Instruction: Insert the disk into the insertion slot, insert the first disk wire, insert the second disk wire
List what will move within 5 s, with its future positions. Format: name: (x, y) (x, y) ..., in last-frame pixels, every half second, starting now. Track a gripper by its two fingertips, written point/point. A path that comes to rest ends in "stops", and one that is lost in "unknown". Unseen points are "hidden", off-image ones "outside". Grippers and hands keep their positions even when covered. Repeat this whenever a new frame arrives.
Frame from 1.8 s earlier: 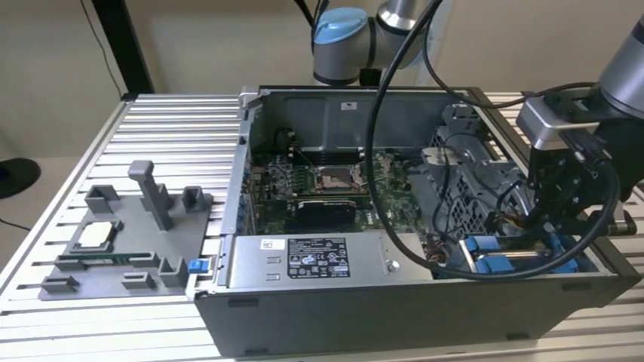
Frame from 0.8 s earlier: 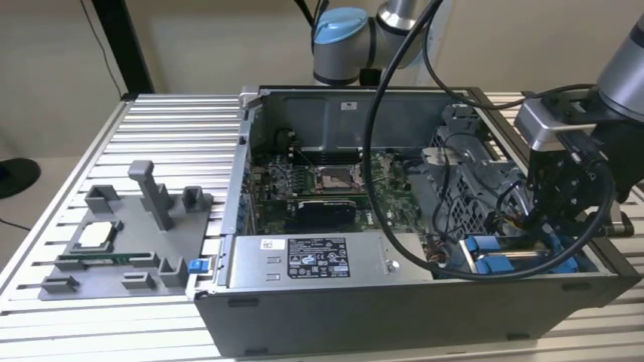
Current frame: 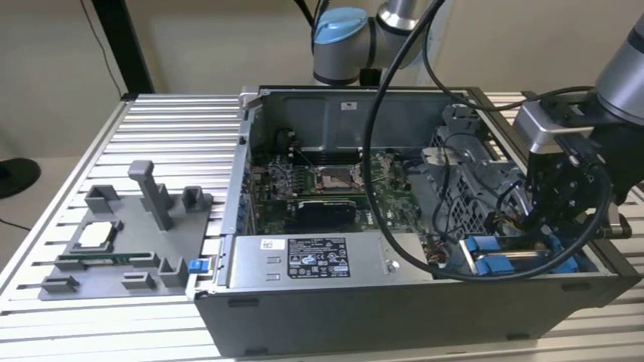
gripper: (532, 230)/(532, 230) (532, 231)/(532, 231) (531, 233)/(531, 233) (526, 222)/(538, 241) (519, 199)/(556, 258) (522, 195)/(559, 254) (526, 189)/(565, 248) (530, 183)/(571, 242) (532, 179)/(573, 238) (534, 174)/(575, 231) (549, 206)/(549, 206)

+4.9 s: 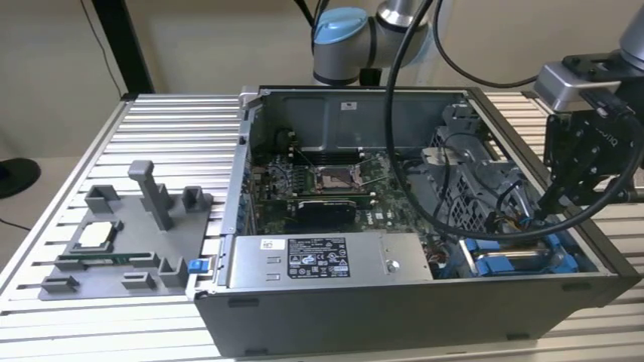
gripper: (549, 206)/(549, 206) (551, 206)/(551, 206) (539, 174)/(582, 227) (538, 177)/(583, 228) (535, 179)/(581, 228) (534, 178)/(580, 228) (531, 179)/(576, 228) (529, 180)/(573, 228) (531, 180)/(576, 227) stops

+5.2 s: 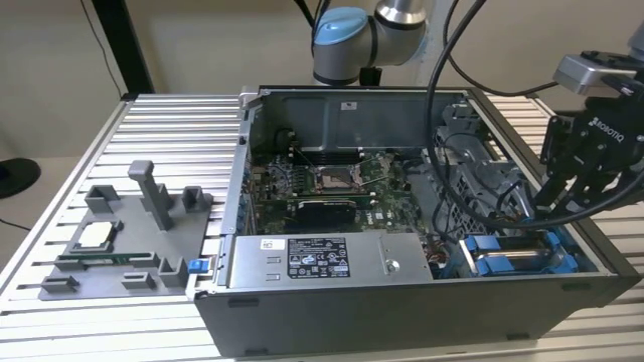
gripper: (534, 180)/(580, 228) (535, 180)/(580, 229) (549, 210)/(549, 210) (549, 210)/(549, 210) (549, 211)/(549, 211) (549, 211)/(549, 211) (535, 181)/(581, 229) stops

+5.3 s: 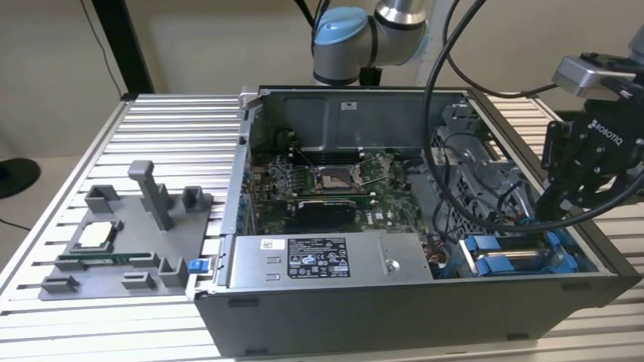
gripper: (546, 212)/(546, 212) (546, 212)/(546, 212) (546, 212)/(546, 212) (546, 212)/(546, 212) (545, 213)/(545, 213) (544, 213)/(544, 213) (547, 211)/(547, 211) (544, 211)/(544, 211) (539, 213)/(539, 213) (535, 216)/(535, 216) (530, 218)/(530, 218)

